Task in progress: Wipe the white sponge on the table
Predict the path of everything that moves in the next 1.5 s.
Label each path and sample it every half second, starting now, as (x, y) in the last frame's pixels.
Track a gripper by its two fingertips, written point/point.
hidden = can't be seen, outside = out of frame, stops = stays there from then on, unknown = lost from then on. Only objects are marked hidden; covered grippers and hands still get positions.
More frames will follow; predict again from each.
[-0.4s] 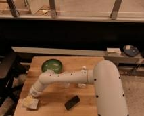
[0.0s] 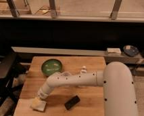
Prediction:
white sponge: (39, 105) (46, 101) (41, 96) (35, 98)
robot's right gripper: (33, 102)/(34, 101) (43, 99)/(43, 98) (39, 94)/(39, 93) (31, 95)/(32, 94)

